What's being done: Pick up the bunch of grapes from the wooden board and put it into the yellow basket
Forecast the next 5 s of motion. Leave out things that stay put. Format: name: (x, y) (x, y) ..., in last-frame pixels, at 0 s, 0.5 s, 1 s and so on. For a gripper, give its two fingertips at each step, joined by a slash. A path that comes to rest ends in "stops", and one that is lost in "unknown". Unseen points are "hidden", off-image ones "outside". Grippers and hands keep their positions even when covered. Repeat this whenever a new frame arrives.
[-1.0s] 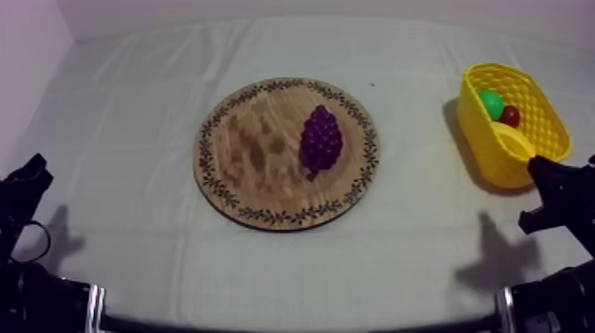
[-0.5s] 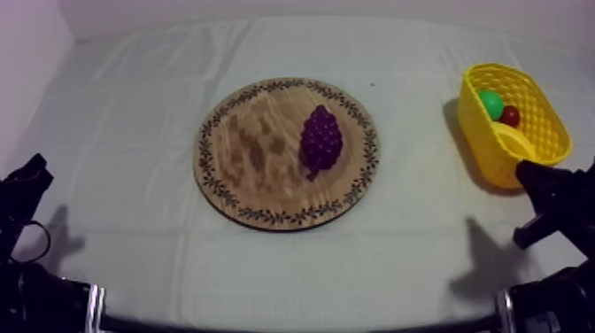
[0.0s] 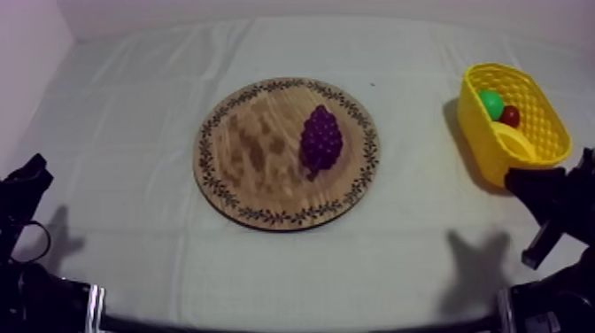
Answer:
purple bunch of grapes: (321, 140) (321, 140) (321, 140) (321, 140) (321, 140) (321, 140) (321, 140) (322, 135) (324, 128) (340, 95) (377, 24)
robot's right gripper: (514, 179)/(515, 178) (509, 98)/(509, 98) (433, 28)/(433, 28) (365, 18)/(367, 18) (331, 30)/(393, 25) (316, 86)/(383, 74) (304, 114)/(366, 100) (302, 137)/(359, 122) (308, 148)/(348, 136) (314, 110)/(356, 98) (353, 34)/(399, 24)

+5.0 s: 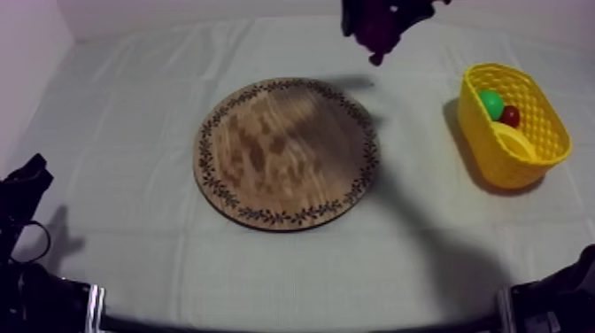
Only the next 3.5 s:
purple bunch of grapes: (377, 24) (493, 31) (555, 72) (527, 105) (522, 138) (522, 157) stops
robot's right gripper: (353, 34)/(399, 24) (468, 33)/(508, 28) (534, 70)/(569, 69) (508, 107)/(544, 101) (499, 121)/(545, 113) (525, 92)/(560, 93) (554, 111)/(567, 111) (538, 159)/(539, 159)

